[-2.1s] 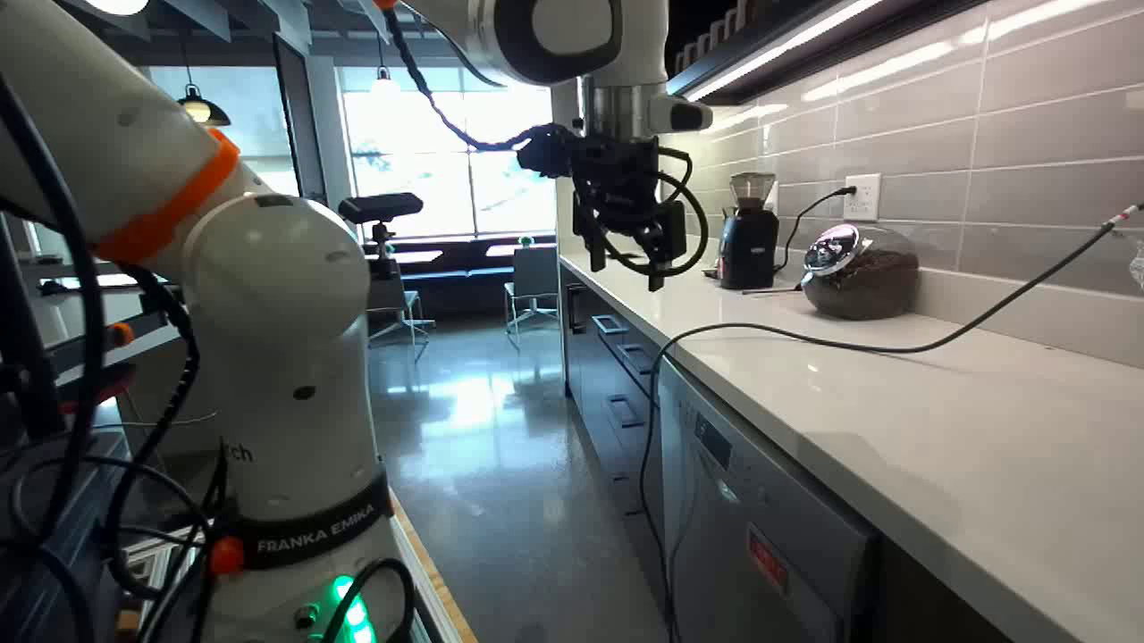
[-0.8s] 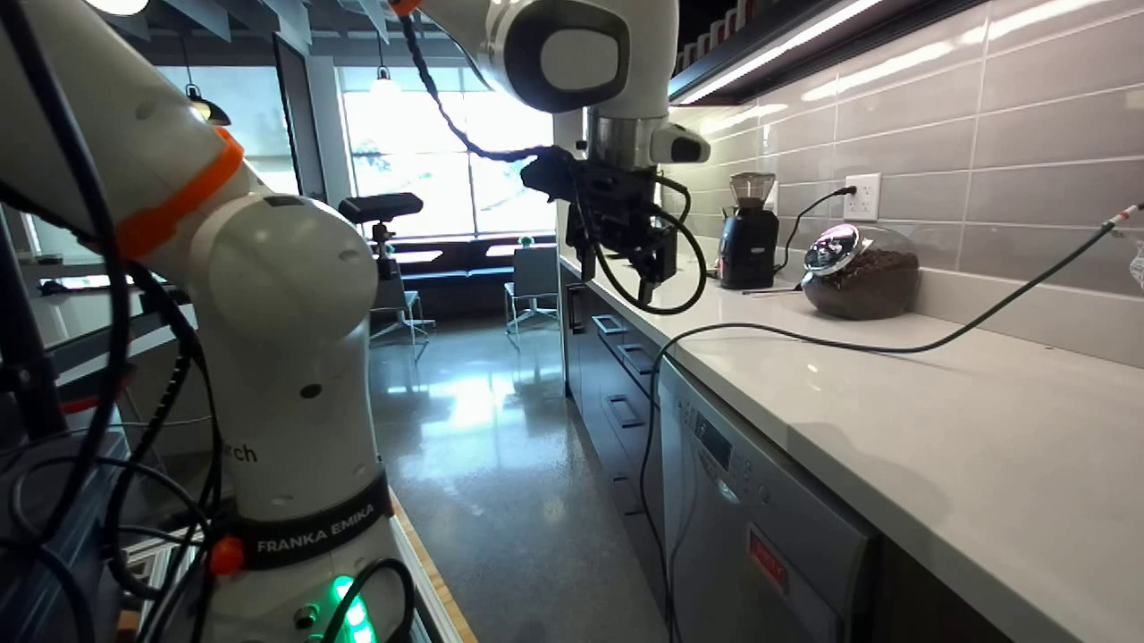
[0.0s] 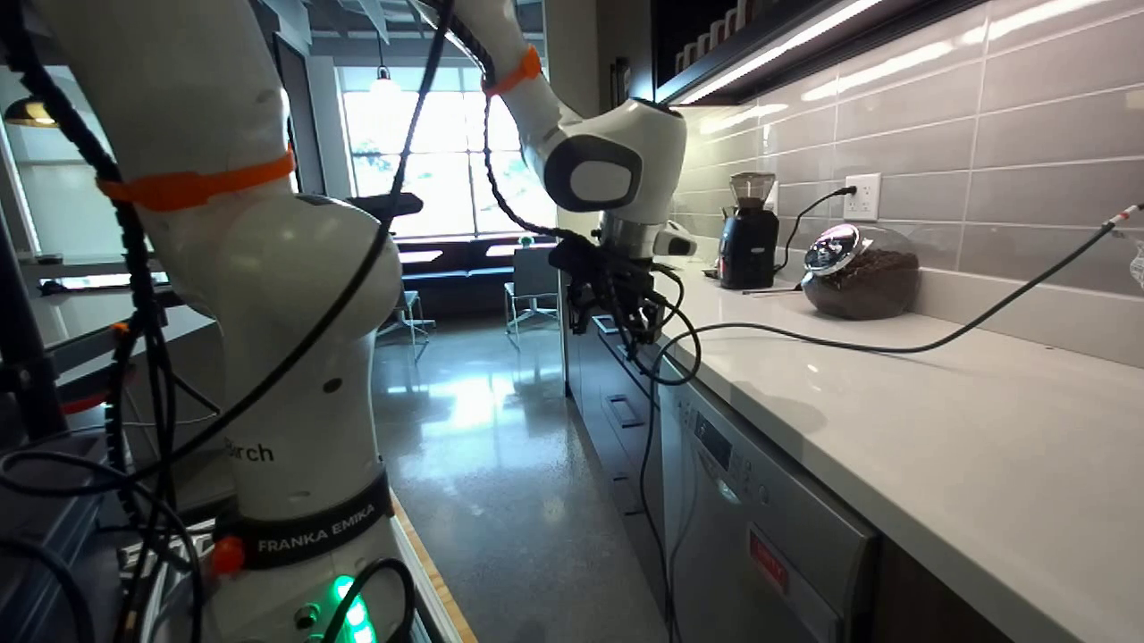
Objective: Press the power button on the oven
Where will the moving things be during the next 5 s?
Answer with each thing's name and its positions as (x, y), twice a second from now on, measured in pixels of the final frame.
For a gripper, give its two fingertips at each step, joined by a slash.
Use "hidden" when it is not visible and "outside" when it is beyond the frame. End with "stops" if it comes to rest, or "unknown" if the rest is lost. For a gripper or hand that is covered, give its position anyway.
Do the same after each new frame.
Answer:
gripper: (631, 359)/(583, 336) (664, 377)/(623, 358) (664, 380)/(624, 360) (657, 374)/(621, 352) (648, 396)/(618, 375) (650, 419)/(623, 396) (642, 405)/(617, 382) (649, 418)/(626, 394) (661, 423)/(638, 400) (666, 424)/(656, 414) (669, 420)/(669, 420)

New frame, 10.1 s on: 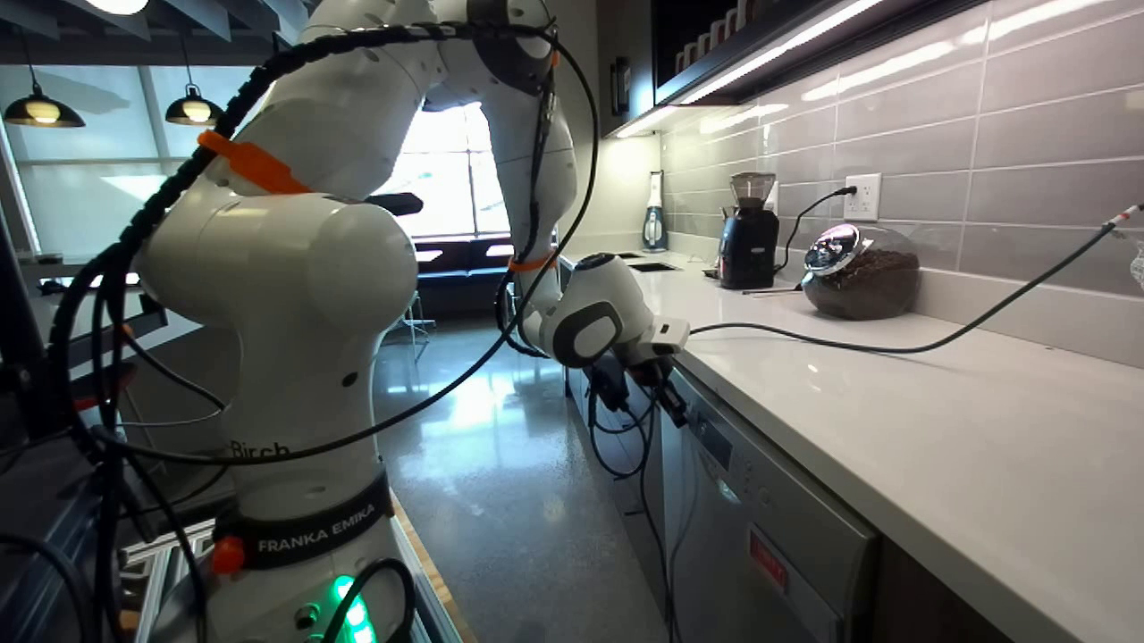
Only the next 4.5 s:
gripper: (681, 424)/(681, 424) (681, 424)/(681, 424) (681, 424)/(681, 424) (681, 424)/(681, 424) (681, 424)/(681, 424) (683, 420)/(683, 420) (690, 410)/(675, 398) (675, 400)/(647, 377) (661, 396)/(633, 373) (655, 374)/(626, 352)

